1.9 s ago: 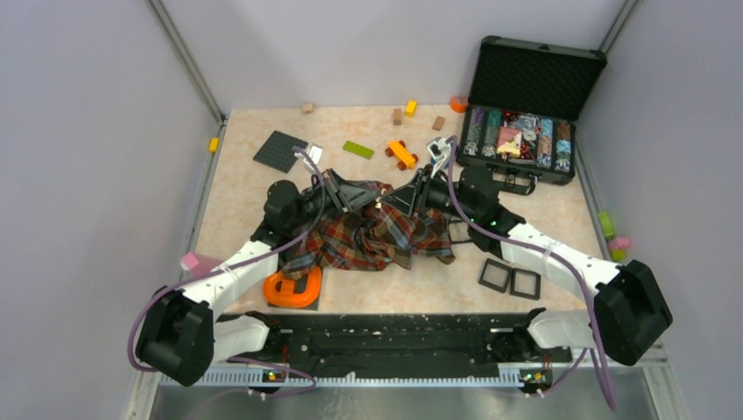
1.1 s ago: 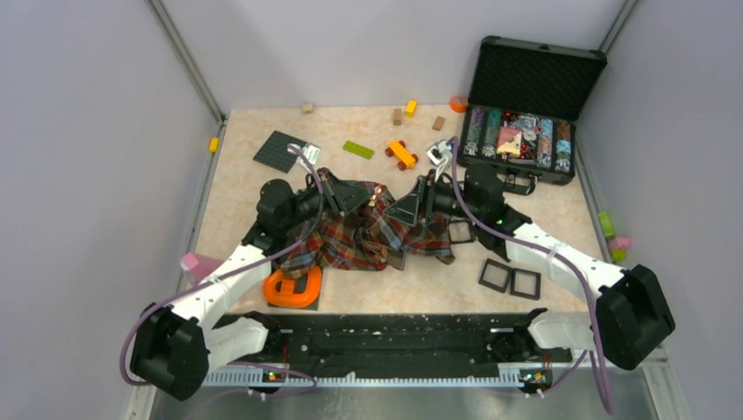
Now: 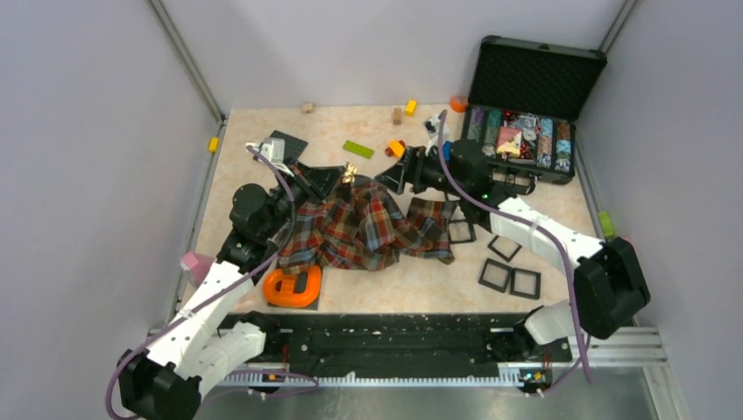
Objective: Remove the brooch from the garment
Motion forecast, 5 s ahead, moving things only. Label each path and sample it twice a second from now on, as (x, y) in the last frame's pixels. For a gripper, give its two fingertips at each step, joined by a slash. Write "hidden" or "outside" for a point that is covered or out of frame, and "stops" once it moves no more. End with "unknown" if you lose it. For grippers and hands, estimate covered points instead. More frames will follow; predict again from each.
gold brooch: (349, 174) (367, 183) stops
robot's left gripper: (343, 167)/(343, 167) (360, 176)/(360, 176) (366, 176)/(366, 176) stops
robot's right gripper: (375, 178)/(393, 174) (378, 186)/(388, 178) (374, 185)/(380, 181) (371, 187)/(376, 183) (369, 185)/(372, 182) stops

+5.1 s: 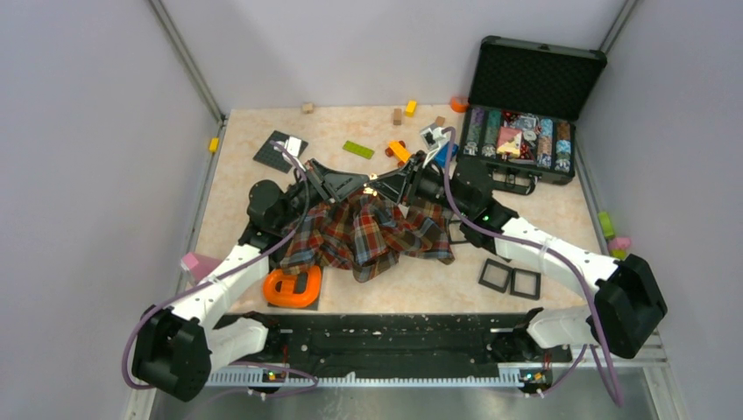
gold brooch: (370, 184) (370, 184) (369, 183) (370, 183) (373, 187) (391, 195) (399, 196) (350, 182) (323, 180) (361, 198) (413, 214)
plaid garment: (365, 232) (365, 232) (365, 232) (365, 232) (365, 232) (365, 232) (360, 230) (342, 223) (327, 208) (318, 197) (311, 196)
robot's left gripper: (368, 176)/(368, 176) (368, 177)/(368, 177) (367, 174)/(367, 174) (368, 176)/(368, 176) (368, 180)/(368, 180) (382, 187)/(382, 187) (418, 203)/(418, 203) (320, 155)/(320, 155) (309, 175)/(309, 175) (363, 191)/(363, 191) (417, 207)/(417, 207)
robot's right gripper: (368, 183)/(371, 180) (367, 183)/(370, 181) (366, 180)/(369, 178) (367, 181)/(370, 179) (363, 184)/(370, 180) (398, 191)/(406, 188) (448, 221)/(467, 221) (386, 250)/(406, 246) (304, 188)/(325, 183) (412, 186)/(438, 182) (462, 222)/(481, 220)

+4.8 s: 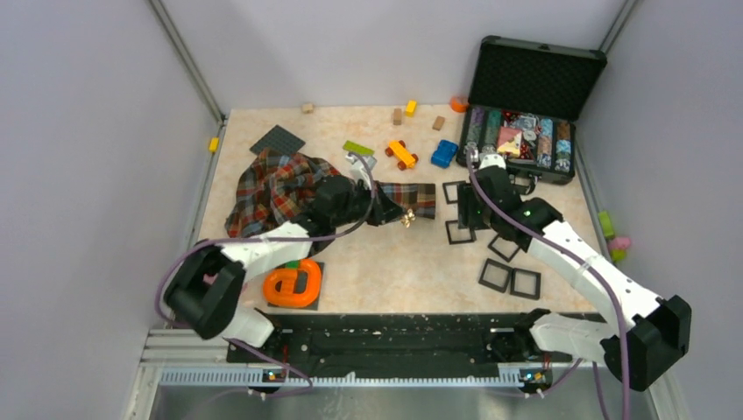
gold brooch: (407, 217) (422, 210) (426, 217) (429, 224) (438, 236) (438, 238) (439, 238) (439, 239) (440, 241) (437, 241) (431, 241)
black square display box: (461, 232) (461, 232) (452, 234) (443, 235) (439, 238) (439, 238) (439, 238) (439, 239) (440, 241) (436, 240) (431, 240)
robot's left gripper: (405, 210)/(405, 210) (422, 203)/(422, 203) (423, 205)/(423, 205) (429, 216)/(429, 216) (436, 227)/(436, 227) (438, 228)/(438, 228) (439, 229)/(439, 229) (435, 232)/(440, 232) (426, 214)/(438, 215) (417, 230)/(418, 230) (416, 238)/(416, 238)
robot's right gripper: (461, 216)/(483, 214) (461, 225)/(477, 223) (472, 225)/(474, 224) (457, 229)/(458, 229) (454, 231)/(454, 231) (453, 231)/(454, 231) (453, 231)/(454, 231) (453, 231)/(454, 231) (449, 233)/(459, 232) (437, 238)/(447, 237) (428, 243)/(448, 241)

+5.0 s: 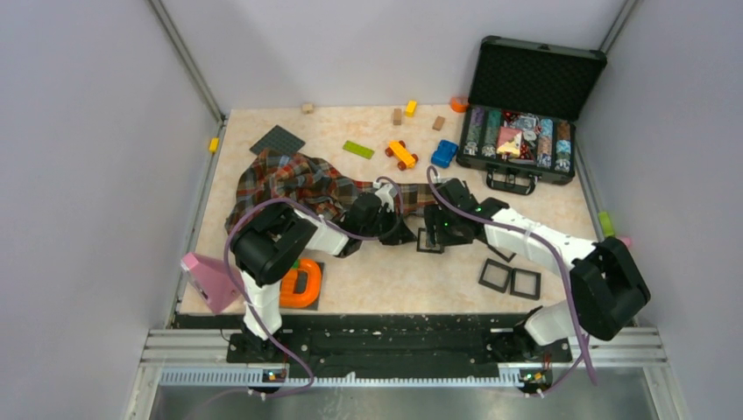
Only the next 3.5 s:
robot's left gripper: (416, 238)/(416, 238) (417, 239)/(417, 239) (416, 241)/(416, 241) (347, 199)/(372, 199) (259, 207)/(291, 199) (240, 215)/(267, 206) (253, 201)/(283, 197) unknown
robot's right gripper: (428, 243)/(449, 241) (432, 238)/(437, 238) (418, 235)/(429, 234) (471, 202)/(505, 205) (496, 217)/(532, 220) (512, 197)/(545, 203) (498, 198)/(531, 200) unknown

